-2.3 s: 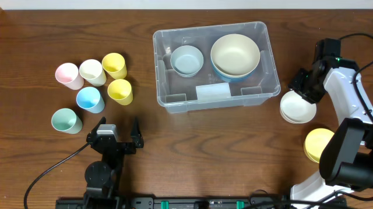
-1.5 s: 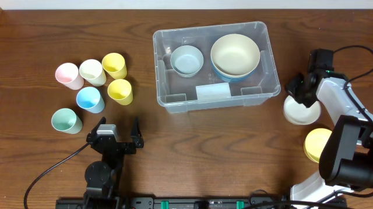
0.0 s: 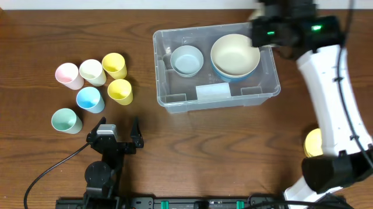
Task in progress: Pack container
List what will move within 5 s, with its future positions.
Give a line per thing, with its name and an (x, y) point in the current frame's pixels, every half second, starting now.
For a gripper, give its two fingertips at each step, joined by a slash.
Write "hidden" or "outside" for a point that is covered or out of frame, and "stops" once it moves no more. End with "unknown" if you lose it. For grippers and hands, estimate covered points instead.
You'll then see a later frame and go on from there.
small white bowl: (267, 21) (194, 39) (185, 58) stops
robot's right gripper: (245, 28)/(245, 28) (183, 48)/(183, 48) (173, 66)/(181, 60) (174, 63)/(187, 54) (242, 49)/(262, 47) (299, 62)/(327, 67) (318, 89)/(345, 99) (307, 126)/(324, 140) (306, 136)/(315, 147) (310, 137)/(311, 137) (309, 137)/(311, 139)

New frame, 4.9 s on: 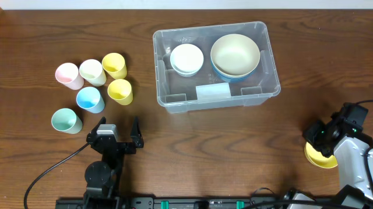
small yellow bowl: (323, 152) (322, 151) (321, 151) (300, 128) (265, 90) (230, 52) (201, 39) (190, 45) (188, 53) (186, 58) (186, 58)
robot's right gripper: (309, 136)/(311, 138) (309, 138)/(310, 139) (310, 137)/(310, 137) (316, 113)/(316, 113) (306, 87)/(306, 87) (231, 49)/(231, 49) (183, 49)/(183, 49) (179, 54)/(179, 54) (176, 63)/(183, 60) (175, 66)/(184, 61) (201, 43)/(222, 36)

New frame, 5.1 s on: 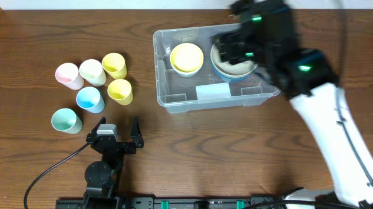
yellow cup: (121, 92) (121, 92) (121, 92) (121, 92) (121, 92) hidden (121, 92) (121, 92) (120, 98) hidden (160, 78)
robot's left gripper: (105, 118)/(135, 117) (105, 118)/(135, 117) (107, 121)/(137, 120) (94, 121)/(128, 118) (111, 109)/(142, 106) (122, 98)/(150, 98) (120, 89)/(147, 89) (130, 94)/(139, 95) (130, 97)/(131, 97) (125, 90)/(125, 90) (163, 83)/(163, 84)
robot's right gripper: (221, 37)/(246, 33) (322, 53)/(352, 73) (363, 62)/outside stops

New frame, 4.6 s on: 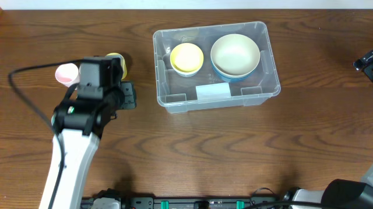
yellow cup: hidden (160, 78) hidden (197, 73) (209, 84) (213, 88) stops
robot's left gripper: (127, 89)/(128, 89) (166, 81)/(166, 81) (187, 55)/(188, 56) (204, 71)/(204, 71) (220, 90)/(220, 90) (219, 89)/(220, 89) (213, 85)/(223, 93) (180, 51)/(198, 60) (108, 46)/(128, 46) (117, 65)/(133, 65) (124, 69)/(129, 69)

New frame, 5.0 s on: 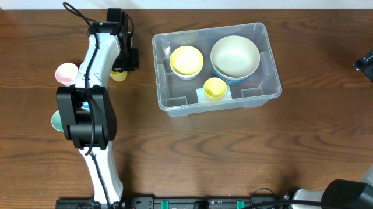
yellow cup: (116, 68) (116, 70) (114, 70) hidden hidden (214, 85) stops
robot's left gripper: (125, 69)/(129, 69) (126, 74)/(126, 74) (127, 60)/(128, 60) (194, 68)/(194, 69) (221, 90)/(221, 91) (215, 84)/(222, 91) (193, 65)/(209, 77) (84, 43)/(108, 39) (94, 63)/(114, 59) (95, 74)/(113, 70) (103, 73)/(106, 73)

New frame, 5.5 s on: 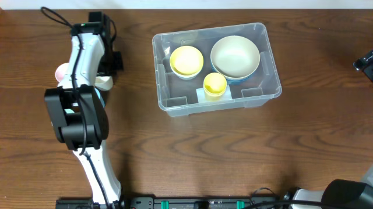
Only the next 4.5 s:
white cup: (101, 78) hidden hidden hidden hidden hidden (214, 83) stops
robot's left gripper: (112, 75)/(113, 75) (127, 59)/(127, 59) (190, 62)/(191, 62) (219, 82)/(220, 83) (214, 77)/(229, 91) (177, 48)/(205, 66) (68, 50)/(99, 40) (67, 72)/(94, 60) (74, 79)/(93, 70) (85, 75)/(85, 75)

